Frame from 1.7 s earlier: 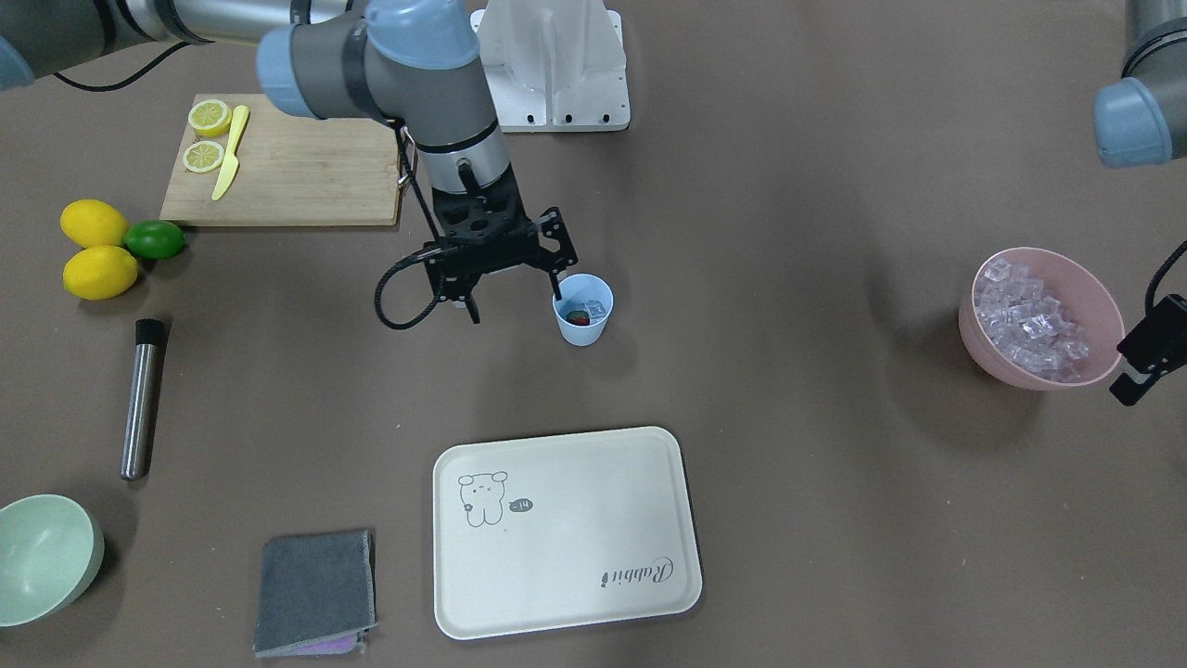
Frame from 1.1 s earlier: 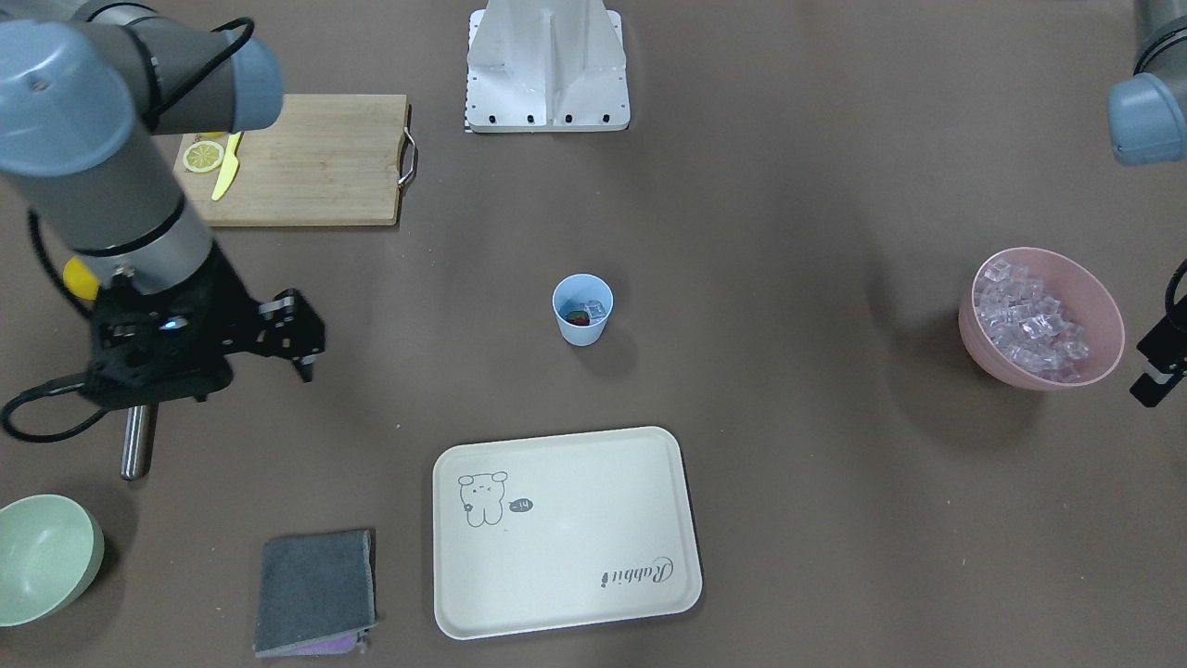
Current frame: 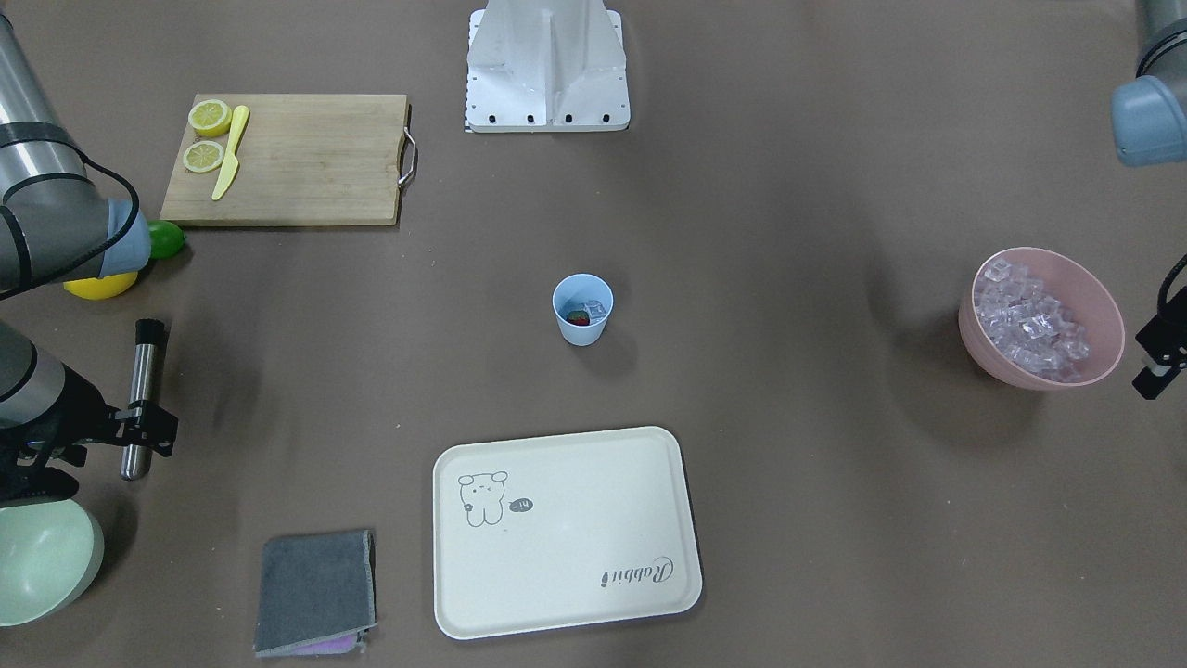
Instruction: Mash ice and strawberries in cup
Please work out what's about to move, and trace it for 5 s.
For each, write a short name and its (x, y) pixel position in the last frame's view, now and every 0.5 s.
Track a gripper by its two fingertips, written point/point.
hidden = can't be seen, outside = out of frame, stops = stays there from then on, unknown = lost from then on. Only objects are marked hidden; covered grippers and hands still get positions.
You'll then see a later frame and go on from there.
steel muddler with black tip: (143, 399) (143, 399) (143, 399) (143, 399) (143, 399) (157, 404) (183, 413) (212, 420) (331, 362) (449, 303) (568, 244)
robot's left gripper: outside/(1146, 393) outside/(1145, 393) outside/(1146, 393) outside/(1146, 393) outside/(1152, 391) outside/(1162, 386) outside/(1171, 382) outside outside outside outside
robot's right gripper: (172, 451)/(92, 461) (177, 452)/(99, 462) (181, 446)/(104, 456) (178, 444)/(102, 454) (170, 445)/(105, 452) (152, 452)/(130, 455) (138, 480)/(114, 484) (228, 474)/(202, 483) (397, 369)/(372, 383) (526, 287)/(502, 303) (603, 240)/(580, 256)

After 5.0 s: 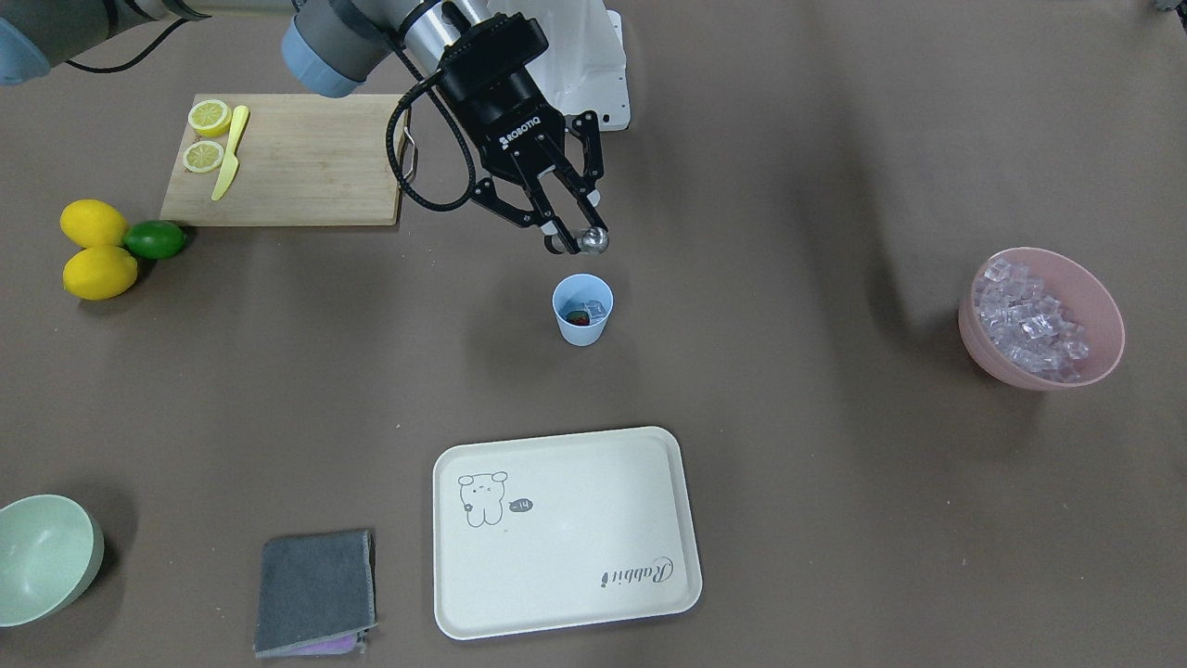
steel muddler with black tip: (575, 241) (568, 249) (562, 256) (564, 262) (575, 267) (586, 273) (584, 277) (583, 281) (592, 268) (604, 251) (593, 266)
robot's right gripper: (604, 238)/(581, 254) (600, 222)/(578, 237) (580, 227)/(556, 243) (585, 248)/(561, 262) (600, 257)/(577, 271) (607, 255)/(585, 268) (602, 261)/(581, 273) (603, 265)/(583, 276) (615, 253)/(595, 265) (623, 229)/(601, 243) (609, 249)/(587, 261)

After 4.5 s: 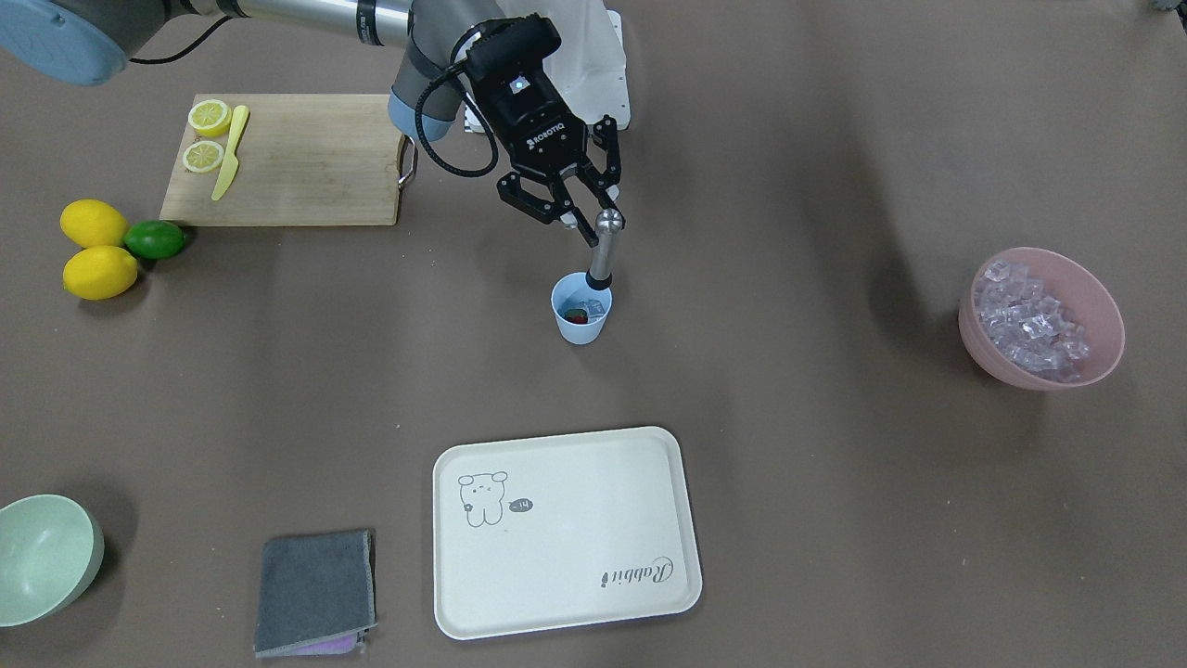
steel muddler with black tip: (605, 250) (594, 265) (584, 277) (595, 261) (572, 270) (527, 298) (432, 338) (296, 370) (233, 341) (178, 329) (150, 350)
robot's right gripper: (623, 229)/(601, 243) (610, 247)/(588, 259) (607, 261)/(586, 272) (616, 254)/(595, 265) (625, 205)/(600, 219) (602, 237)/(576, 250) (441, 364)/(414, 374) (293, 407)/(266, 414) (234, 388)/(209, 392) (173, 389)/(149, 390) (165, 399)/(140, 401)

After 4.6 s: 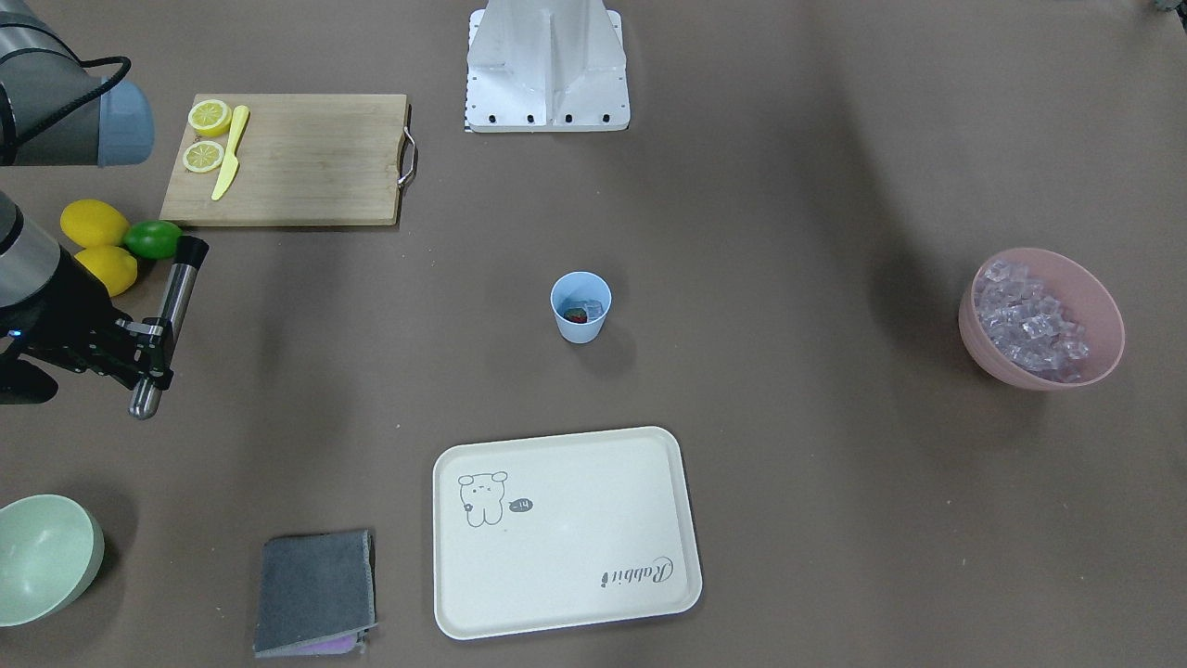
steel muddler with black tip: (167, 327) (146, 356) (131, 381) (131, 390) (146, 385) (162, 380) stops
robot's right gripper: (171, 384)/(146, 385) (160, 408)/(135, 410) (131, 440)/(106, 441) (145, 444)/(120, 445) (177, 436)/(152, 437) (181, 431)/(157, 432) (183, 429)/(159, 430) (187, 431)/(148, 433) (202, 436)/(120, 440) (120, 433)/(25, 439) outside

